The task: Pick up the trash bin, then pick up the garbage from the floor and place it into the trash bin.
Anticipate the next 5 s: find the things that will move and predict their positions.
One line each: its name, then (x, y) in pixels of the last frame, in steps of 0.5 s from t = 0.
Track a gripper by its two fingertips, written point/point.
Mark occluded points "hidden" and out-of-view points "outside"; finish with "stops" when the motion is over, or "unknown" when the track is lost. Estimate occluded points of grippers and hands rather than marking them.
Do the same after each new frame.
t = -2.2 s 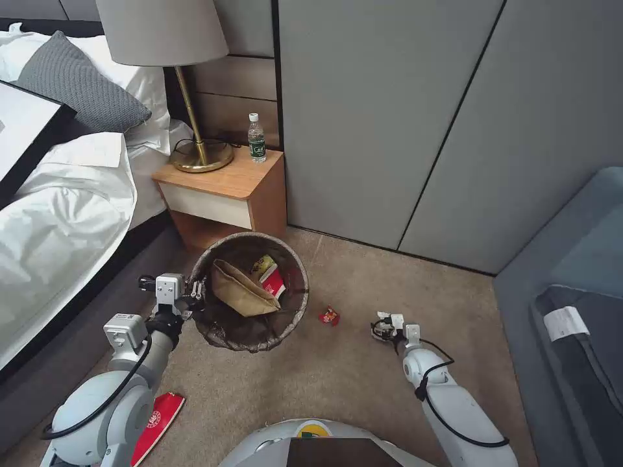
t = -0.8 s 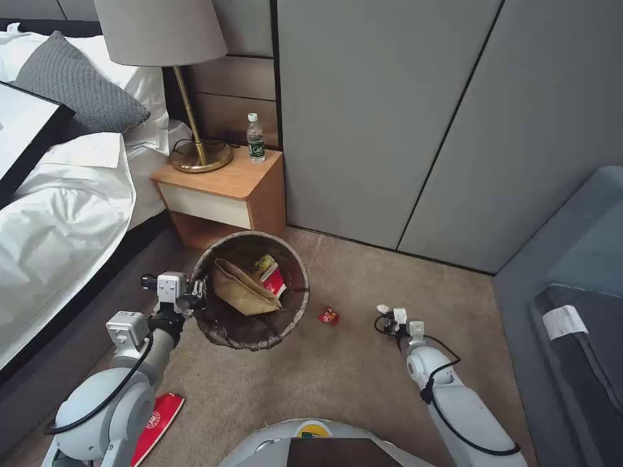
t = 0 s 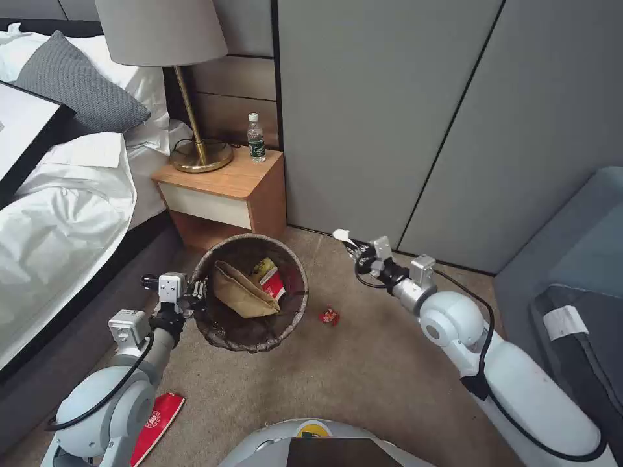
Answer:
crumpled white tissue: (342, 236) (279, 239) (235, 264) (244, 289) (254, 314) stops
robot's right gripper: (346, 242)/(346, 242) (286, 246)/(286, 246) (240, 273)/(239, 273) (240, 274)/(234, 281) (249, 263)/(227, 289) (254, 250)/(223, 285) (288, 214)/(253, 245) (349, 208)/(313, 225) (369, 250)/(337, 260) (364, 280)/(335, 289) (358, 296)/(331, 305)

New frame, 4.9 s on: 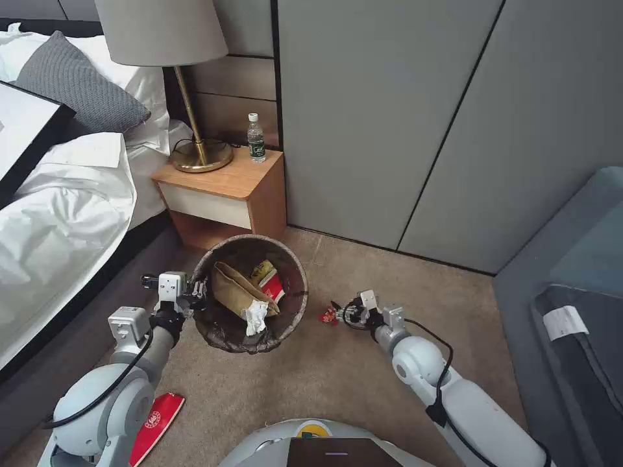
robot's right gripper: (359, 294)/(331, 303) (357, 297)/(330, 306) (355, 303)/(330, 313) (347, 311)/(323, 322) (344, 308)/(320, 318) (343, 310)/(319, 321) (341, 309)/(317, 319) (342, 311)/(318, 321) (336, 313)/(320, 320) (330, 317)/(326, 319) (333, 309)/(333, 309)

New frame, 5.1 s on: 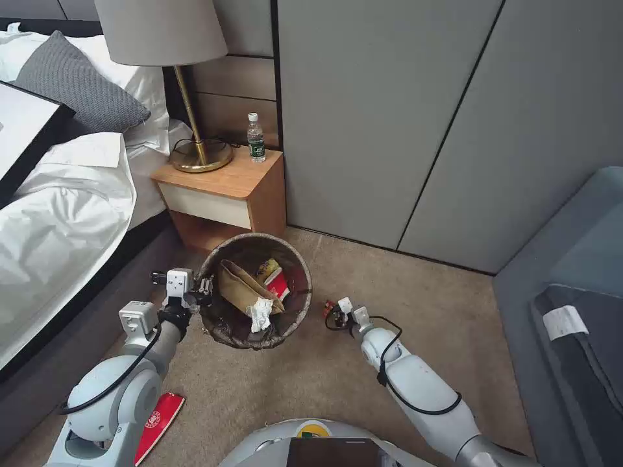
small red snack packet: (330, 308) (330, 287) (328, 252) (327, 226) (282, 247) (243, 270) (242, 278) (252, 299) (262, 319) (265, 326) (265, 325)
robot's right gripper: (333, 307)/(333, 307) (333, 282)/(333, 282) (334, 246)/(334, 246) (334, 216)/(334, 216) (293, 224)/(293, 224) (252, 259)/(252, 260) (251, 260)/(246, 265) (255, 251)/(233, 277) (264, 245)/(233, 282) (264, 240)/(232, 278) (317, 214)/(281, 239)

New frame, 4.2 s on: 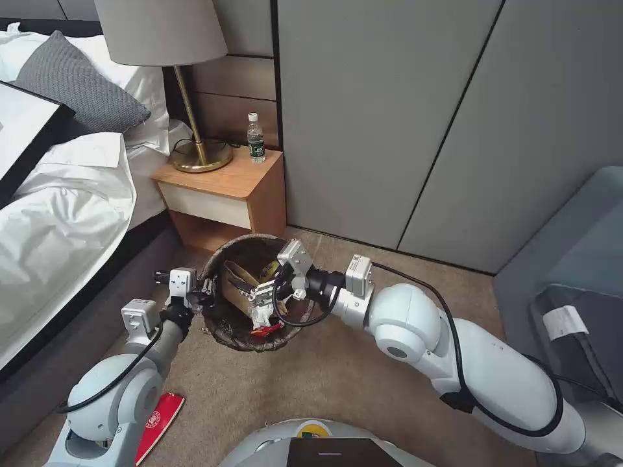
small red snack packet: (266, 327) (265, 326) (264, 324) (266, 321) (274, 316) stops
robot's right gripper: (264, 244)/(233, 282) (278, 228)/(245, 264) (341, 207)/(305, 230) (407, 227)/(364, 240) (435, 252)/(387, 258) (448, 263)/(399, 266) stops

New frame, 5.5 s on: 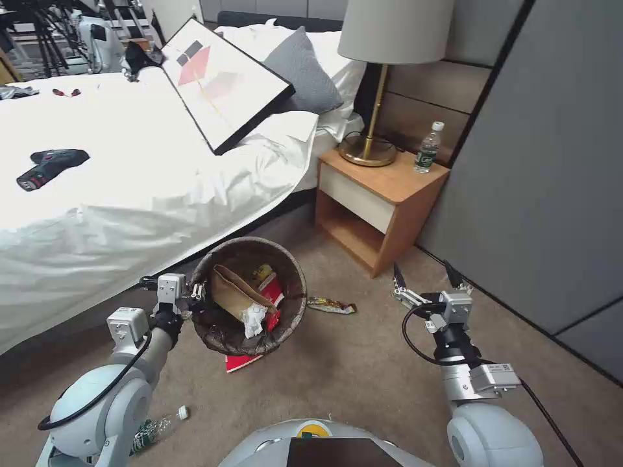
long gold foil wrapper: (330, 306) (336, 307) (343, 308) stops
robot's right gripper: (443, 264)/(396, 265) (442, 263)/(395, 265) (423, 267)/(382, 274) (397, 270)/(364, 282) (375, 291)/(349, 305) (373, 304)/(350, 317) (374, 305)/(352, 317) (370, 304)/(349, 316) stops

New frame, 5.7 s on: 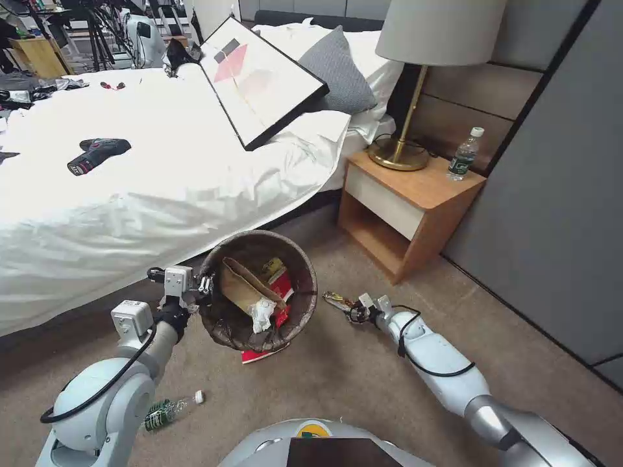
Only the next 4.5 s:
long gold foil wrapper: (345, 306) (342, 293) (339, 280) (337, 262) (338, 224) (299, 198) (240, 229) (229, 259) (235, 275) (240, 286)
robot's right gripper: (359, 305)/(346, 313) (353, 310)/(351, 311) (351, 303)/(350, 303) (350, 272)/(350, 272) (353, 234)/(353, 234) (318, 212)/(318, 213) (267, 245)/(267, 245) (261, 273)/(261, 274) (256, 272)/(247, 285) (262, 263)/(238, 296)

